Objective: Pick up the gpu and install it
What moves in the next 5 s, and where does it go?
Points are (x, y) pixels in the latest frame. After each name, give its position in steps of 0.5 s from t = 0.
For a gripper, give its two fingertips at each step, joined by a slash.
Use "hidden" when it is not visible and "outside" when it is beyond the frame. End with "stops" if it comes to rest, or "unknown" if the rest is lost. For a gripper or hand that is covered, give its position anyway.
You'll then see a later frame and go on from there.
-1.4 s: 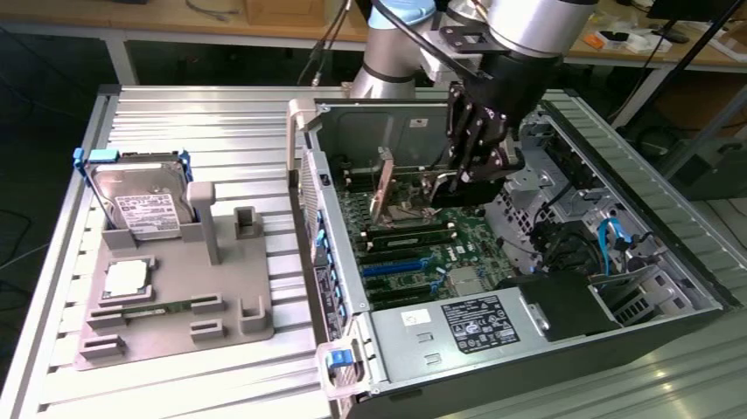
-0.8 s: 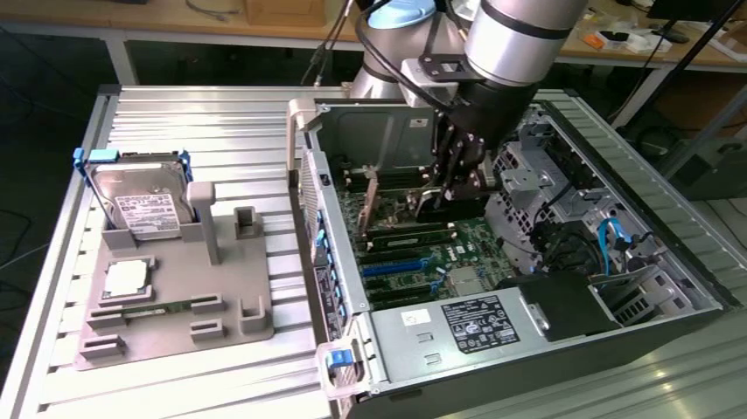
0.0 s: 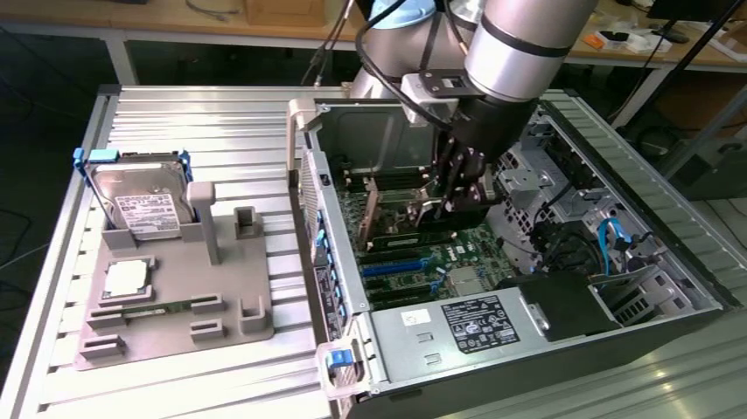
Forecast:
graphics card: (426, 213) (424, 217) (422, 220) (420, 224) (418, 227) (416, 231) (414, 234) (413, 235) stops
gripper: (434, 184)/(438, 194) (433, 190)/(437, 200) (432, 195)/(437, 205) (428, 198)/(432, 208) (425, 202)/(429, 212) (423, 206)/(427, 216) (420, 208)/(425, 218) stops

